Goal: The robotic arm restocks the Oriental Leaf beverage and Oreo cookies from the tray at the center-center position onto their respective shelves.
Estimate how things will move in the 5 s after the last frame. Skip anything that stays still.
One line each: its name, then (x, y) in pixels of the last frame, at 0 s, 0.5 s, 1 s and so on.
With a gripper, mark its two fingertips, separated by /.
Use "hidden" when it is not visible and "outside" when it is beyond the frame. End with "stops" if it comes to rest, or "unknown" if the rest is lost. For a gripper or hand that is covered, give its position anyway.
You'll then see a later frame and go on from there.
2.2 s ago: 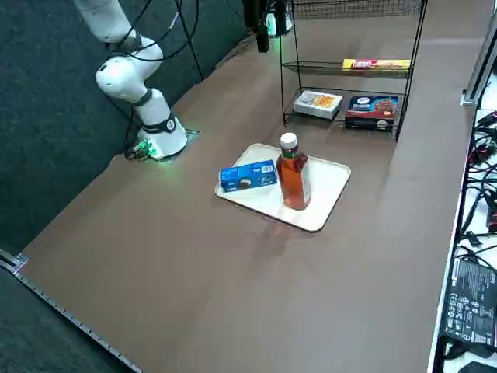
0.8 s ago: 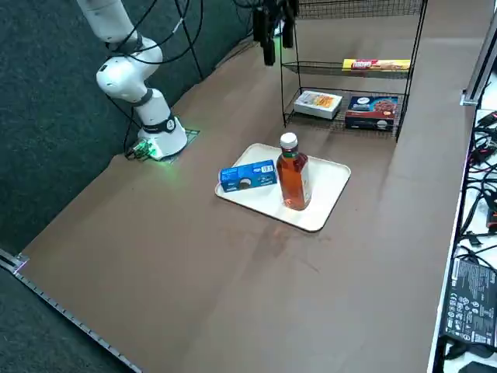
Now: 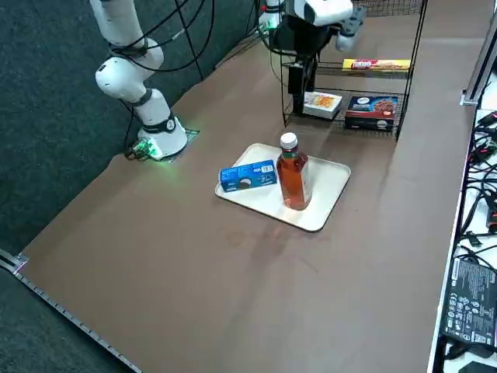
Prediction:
amber tea bottle with white cap: (294, 173) (294, 173) (294, 173) (294, 173) (294, 173) (294, 173) (294, 173) (294, 173) (294, 173) (294, 173) (298, 160)
gripper: (297, 109)/(308, 89) (299, 130)/(310, 109) (296, 150)/(308, 128) (293, 148)/(305, 126) (287, 153)/(299, 132) (284, 161)/(297, 139) (285, 160)/(297, 141) (285, 160)/(296, 142) (285, 161)/(295, 144) stops

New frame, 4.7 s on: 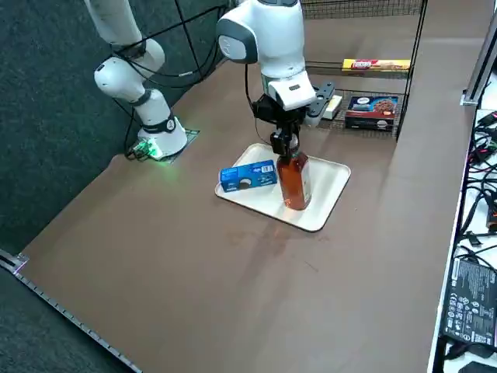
amber tea bottle with white cap: (294, 173) (301, 154) (308, 135) (313, 109) (316, 74) (316, 59) (317, 44) (316, 40) (316, 40) (315, 40) (315, 44)
gripper: (287, 161)/(295, 148) (286, 158)/(294, 145) (296, 126)/(303, 112) (305, 101)/(312, 84) (307, 68)/(312, 48) (313, 44)/(317, 21) (310, 44)/(313, 20) (309, 43)/(313, 20) (311, 41)/(315, 20) (310, 41)/(316, 20) (311, 45)/(317, 26)

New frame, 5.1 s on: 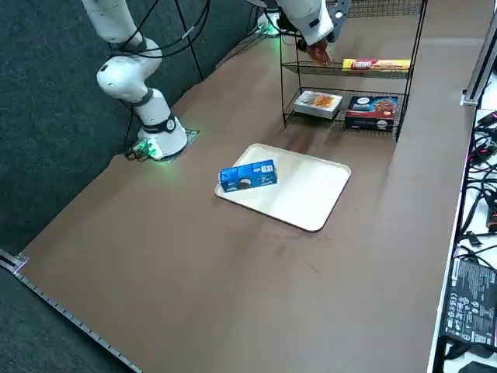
amber tea bottle with white cap: (315, 44) (315, 47) (316, 48) (316, 49) (317, 50) (318, 51) (318, 52) (319, 53) stops
gripper: (311, 46)/(317, 26) (312, 50)/(318, 31) (311, 50)/(317, 31) (311, 50)/(317, 31) (312, 51)/(317, 33) (313, 52)/(318, 34) (314, 51)/(323, 21) (315, 50)/(324, 20) (314, 41)/(324, 9) (308, 50)/(320, 18) (295, 71)/(310, 46)

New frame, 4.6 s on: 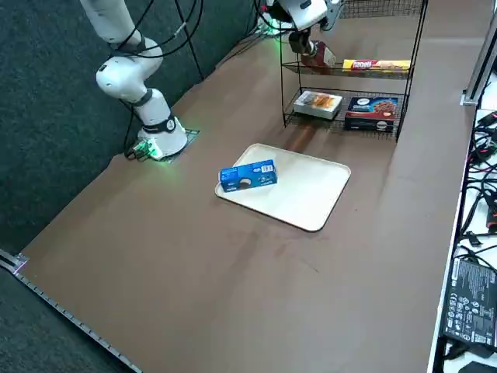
gripper: (307, 52)/(319, 20) (293, 76)/(308, 51) (281, 108)/(293, 87) (276, 133)/(282, 112) (273, 156)/(273, 136) (268, 163)/(266, 143) (268, 169)/(263, 150) (263, 173)/(259, 154) (261, 178)/(257, 158) (259, 181)/(255, 162) (259, 183)/(256, 169)

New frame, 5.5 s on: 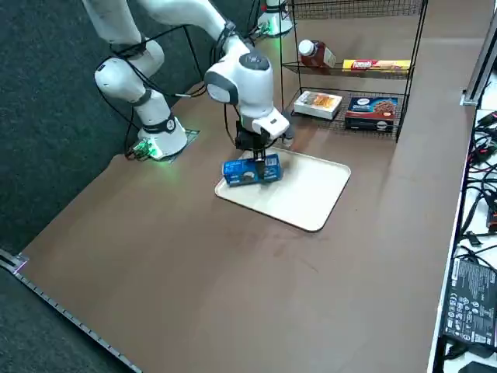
blue Oreo cookie box: (252, 170) (274, 124) (294, 77) (311, 32) hidden hidden hidden hidden hidden hidden hidden
gripper: (262, 176)/(261, 164) (277, 144)/(277, 131) (308, 93)/(310, 78) (323, 40)/(328, 25) (324, 0)/outside outside outside outside outside outside outside

